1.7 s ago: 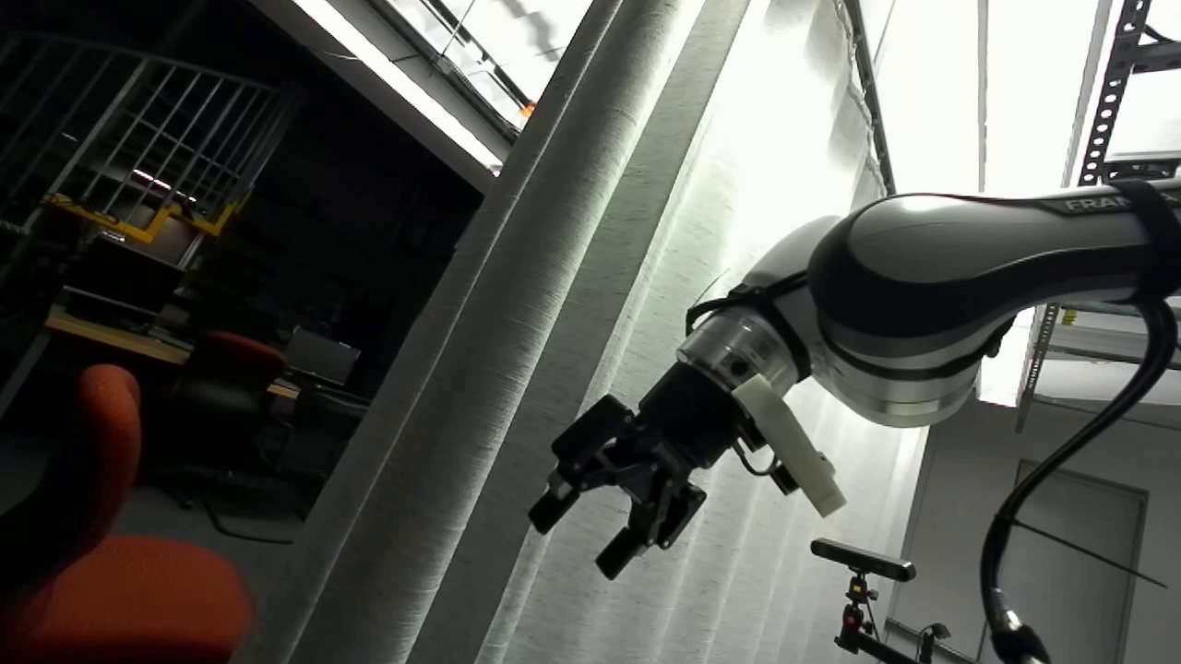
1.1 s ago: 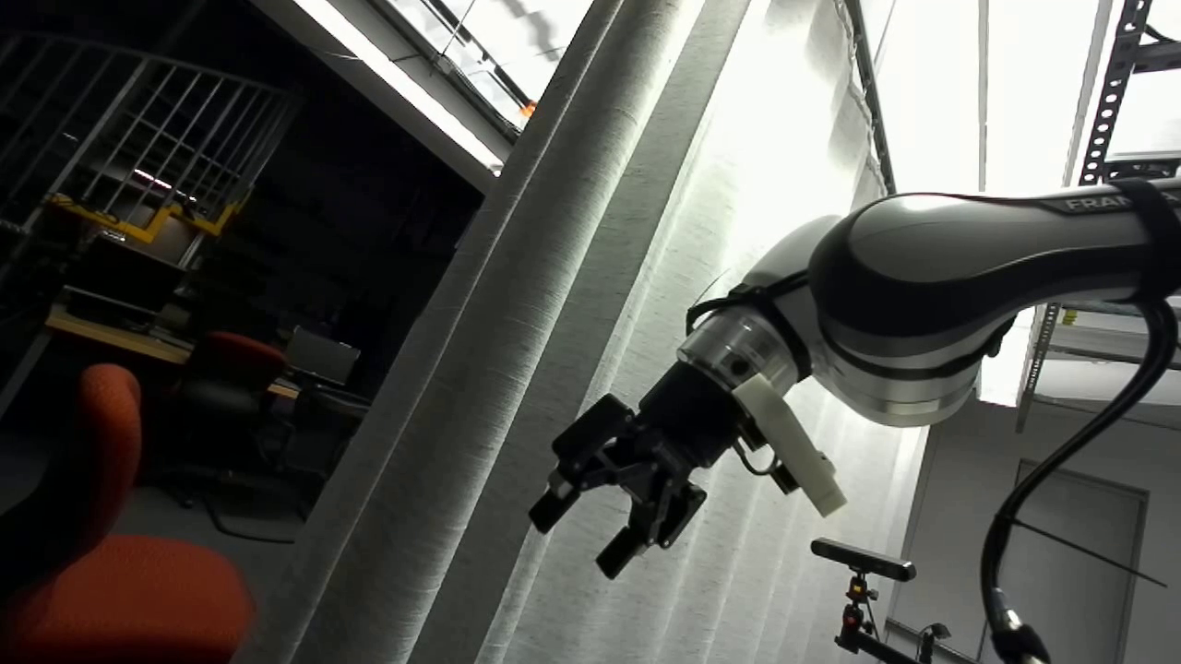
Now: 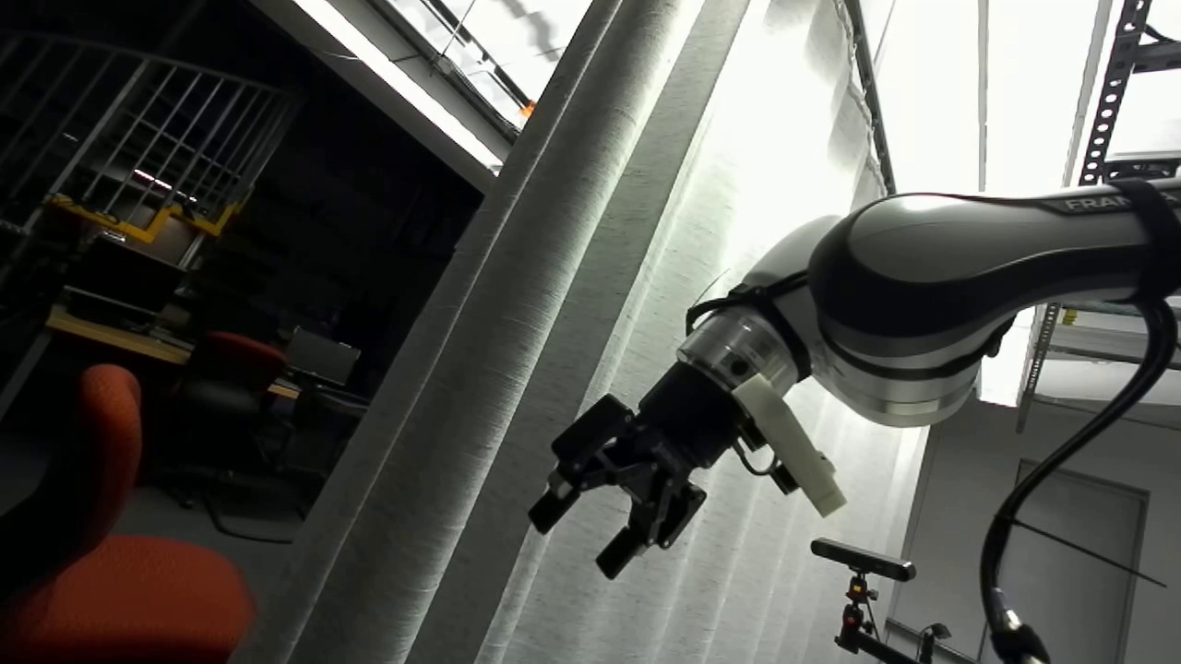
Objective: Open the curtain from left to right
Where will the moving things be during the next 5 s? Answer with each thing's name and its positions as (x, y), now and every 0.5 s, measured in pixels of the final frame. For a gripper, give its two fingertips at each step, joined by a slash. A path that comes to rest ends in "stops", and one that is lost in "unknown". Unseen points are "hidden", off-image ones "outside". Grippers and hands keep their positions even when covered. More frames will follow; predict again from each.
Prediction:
gripper: (603, 570)/(539, 529) (603, 570)/(539, 529) (603, 570)/(539, 529) (598, 579)/(535, 542) (554, 573)/(497, 552) (485, 476)/(428, 460) (484, 409)/(428, 394) (505, 372)/(451, 354) (511, 329)/(458, 308) (507, 326)/(451, 297) (473, 290)/(413, 254)

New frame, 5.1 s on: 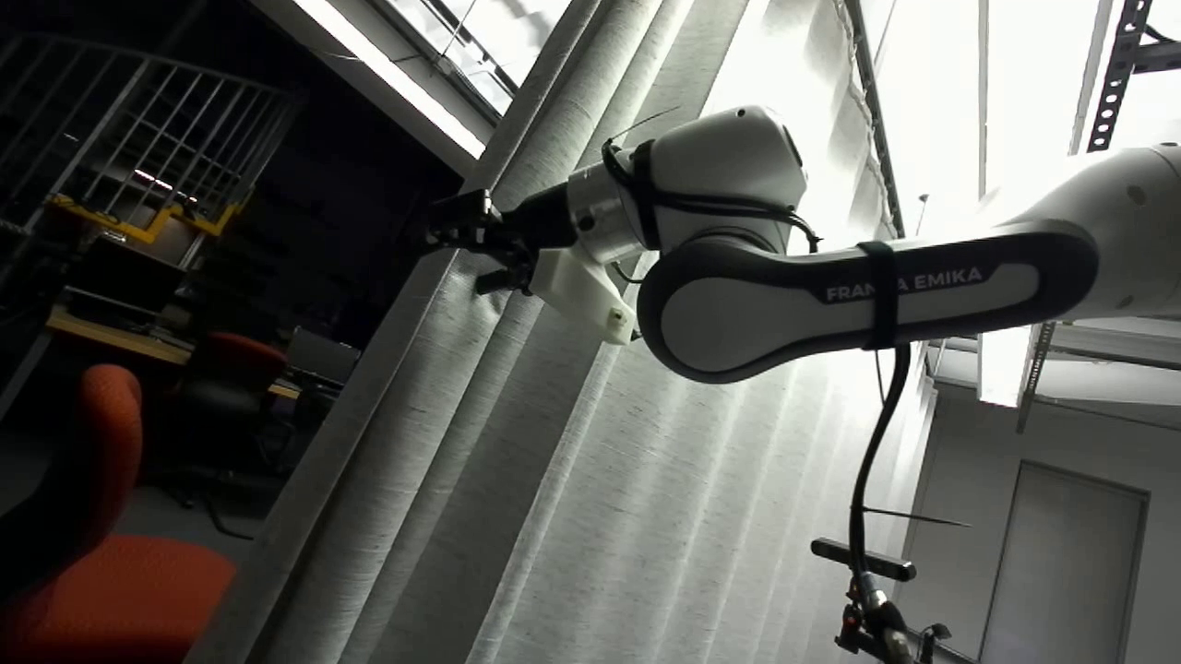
gray curtain: (633, 374) (630, 374) (628, 374) (627, 375) (653, 376) (679, 377) (707, 378) (753, 376) (803, 375) (815, 368) (825, 365)
gripper: (476, 284)/(417, 248) (499, 243)/(444, 209) (474, 230)/(437, 210) (459, 223)/(455, 221) (461, 226)/(458, 224) (512, 258)/(510, 257) (613, 295)/(612, 295) (697, 308)/(696, 307) (788, 340)/(786, 339) (838, 363)/(836, 362) (788, 369)/(787, 368)

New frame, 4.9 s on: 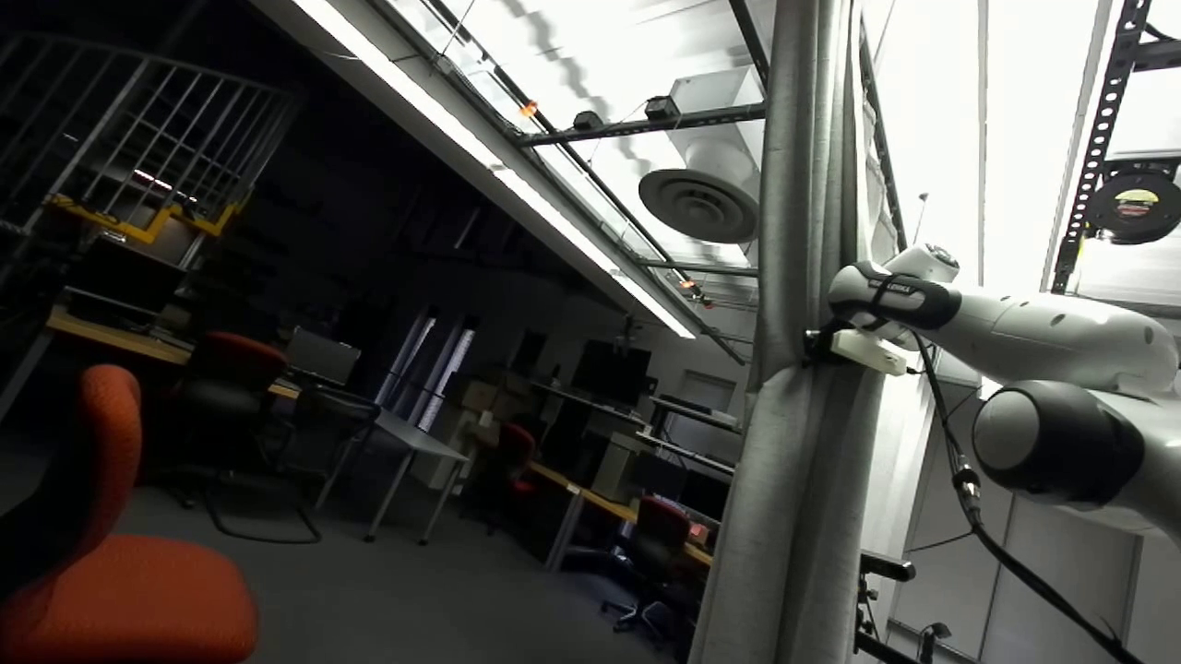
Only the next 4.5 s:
gray curtain: (825, 363) (824, 368) (824, 373) (824, 378) (829, 376) (813, 376) (800, 388) stops
gripper: (805, 368)/(804, 367) (760, 378)/(758, 378) (764, 392)/(763, 392) (810, 406)/(809, 406) (816, 412)/(815, 411) (764, 408)/(763, 407) (741, 405)/(740, 404) stops

